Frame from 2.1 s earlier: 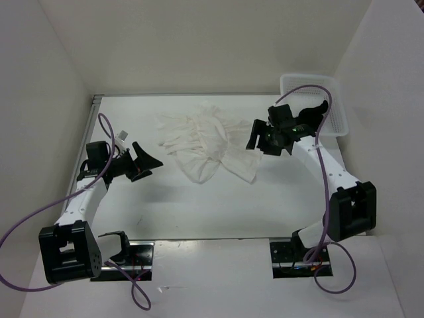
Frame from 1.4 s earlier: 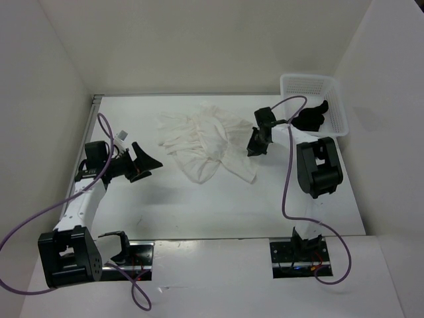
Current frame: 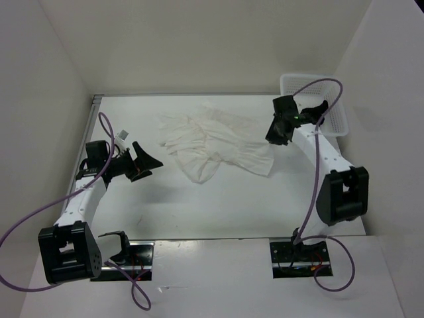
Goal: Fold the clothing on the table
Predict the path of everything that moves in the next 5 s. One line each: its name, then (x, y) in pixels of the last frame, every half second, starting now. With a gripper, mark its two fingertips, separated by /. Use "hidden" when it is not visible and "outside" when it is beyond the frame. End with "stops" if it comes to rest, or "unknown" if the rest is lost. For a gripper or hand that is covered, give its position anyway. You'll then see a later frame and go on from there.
white skirt: (214, 142) (211, 146) (204, 148) (206, 147) (206, 146) (210, 142) (230, 192) (235, 222) stops
robot's left gripper: (152, 172)/(162, 164) (152, 172)/(162, 164) (151, 171)/(161, 163) (163, 156)/(173, 150) (163, 158)/(173, 152) (164, 160)/(174, 154) (165, 162)/(175, 155) (187, 175)/(196, 173) (206, 210)/(220, 211) (212, 210)/(224, 211) (209, 182)/(209, 182)
robot's right gripper: (271, 141)/(271, 141) (193, 123)/(193, 123) (202, 135)/(214, 135) (219, 134)/(228, 136) (218, 139)/(218, 139) (215, 104)/(215, 104) (209, 122)/(220, 122) (230, 154)/(241, 155) (234, 189)/(242, 190) (239, 194)/(248, 195) (243, 186)/(243, 186)

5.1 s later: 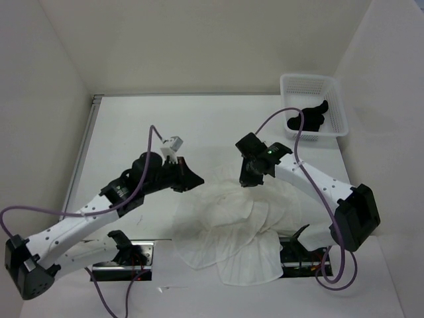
white skirt: (235, 222) (235, 222) (236, 222) (238, 221) (245, 170) (248, 139) (245, 146) (244, 150) (244, 150) (244, 150) (248, 150)
robot's left gripper: (205, 181)/(205, 181) (174, 195)/(174, 195) (196, 191)/(196, 191) (206, 206)/(206, 206) (203, 124)/(203, 124) (187, 119)/(187, 119) (191, 138)/(191, 138) (209, 149)/(209, 149) (215, 156)/(215, 156) (223, 165)/(223, 165) (224, 166)/(224, 166)
robot's right gripper: (243, 185)/(243, 185) (245, 181)/(245, 181) (251, 183)/(251, 183) (251, 194)/(251, 194) (255, 105)/(255, 105) (257, 100)/(257, 100) (250, 162)/(262, 165) (238, 160)/(248, 162) (243, 161)/(252, 163) (250, 159)/(253, 159) (274, 142)/(274, 142)

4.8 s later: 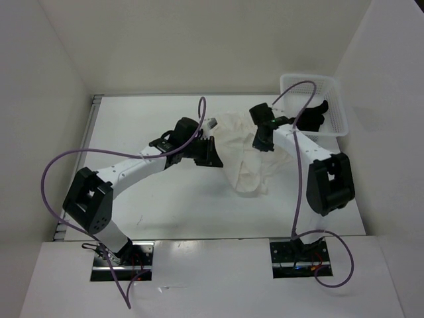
white skirt: (247, 150) (250, 151) (250, 151) (251, 152) (251, 153) (251, 153) (251, 154) (253, 143) (252, 152) (247, 164) (245, 166)
robot's left gripper: (223, 166)/(223, 166) (225, 170)/(225, 170) (225, 170)/(225, 170) (225, 171)/(225, 171) (224, 173)/(224, 173) (223, 174)/(223, 174) (221, 176)/(221, 176) (220, 176)/(220, 176) (219, 175)/(219, 175) (218, 166)/(222, 166) (216, 167)/(223, 168)
robot's right gripper: (262, 149)/(262, 149) (286, 152)/(286, 152) (274, 148)/(285, 150) (258, 164)/(270, 165) (260, 172)/(267, 172) (257, 127)/(257, 127) (258, 80)/(258, 80) (261, 82)/(261, 82) (260, 99)/(260, 99) (255, 166)/(264, 169) (247, 167)/(260, 171)

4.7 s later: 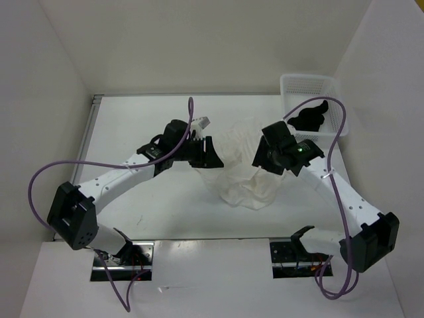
white skirt: (245, 166) (245, 166) (263, 147) (280, 149) (264, 147) (215, 108) (221, 139) (224, 173) (224, 173) (250, 170) (273, 167)
robot's left gripper: (216, 165)/(224, 165) (215, 169)/(223, 169) (213, 172)/(220, 172) (212, 175)/(220, 175) (209, 167)/(222, 167) (192, 158)/(206, 156) (192, 167)/(207, 164) (198, 169)/(210, 167) (204, 175)/(207, 174) (202, 166)/(202, 166) (195, 167)/(210, 164)
robot's right gripper: (254, 164)/(267, 169) (249, 171)/(250, 172) (258, 115)/(258, 115) (312, 77)/(312, 77) (257, 79)/(257, 79) (261, 42)/(261, 42) (268, 139)/(283, 144) (245, 158)/(258, 162) (231, 174)/(236, 175) (274, 131)/(274, 131) (279, 148)/(279, 148)

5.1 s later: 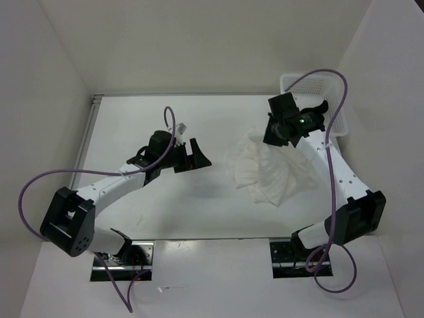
white skirt: (272, 166) (204, 101) (202, 172) (203, 176) (203, 178) (203, 179) (203, 179) (203, 179) (204, 179) (204, 178) (211, 193)
robot's left gripper: (195, 166)/(210, 163) (184, 159)/(199, 155) (180, 165)/(196, 161) (179, 165)/(195, 161) (187, 162)/(187, 162) stops
robot's right gripper: (267, 142)/(267, 142) (259, 63)/(259, 63) (281, 154)/(292, 158) (236, 145)/(247, 149) (210, 147)/(221, 149) (207, 134)/(218, 135) (210, 142)/(210, 142) (207, 159)/(224, 157) (214, 158)/(218, 157) (219, 159)/(219, 159) (219, 178)/(229, 177)

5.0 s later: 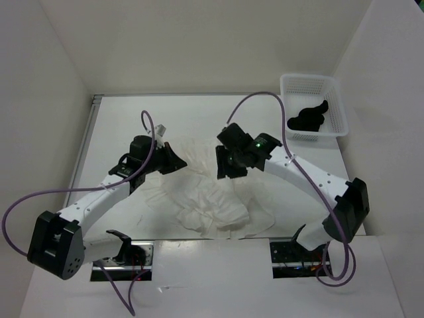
white skirt: (211, 193) (211, 193) (217, 199) (224, 206) (227, 210) stops
robot's left gripper: (186, 163)/(186, 163) (187, 163)/(187, 163) (188, 165)/(188, 165) (190, 169)/(190, 169) (201, 177)/(201, 177) (195, 188)/(195, 188) (197, 190)/(197, 190) (204, 194)/(205, 194) (193, 198)/(208, 196) (203, 192)/(203, 192) (197, 203)/(204, 204)
robot's right gripper: (218, 178)/(229, 177) (211, 180)/(220, 178) (238, 172)/(238, 172) (220, 204)/(220, 203) (222, 201)/(236, 197) (235, 190)/(235, 190) (221, 176)/(233, 174) (218, 178)/(220, 178) (222, 168)/(222, 168) (228, 164)/(228, 164) (233, 166)/(233, 166)

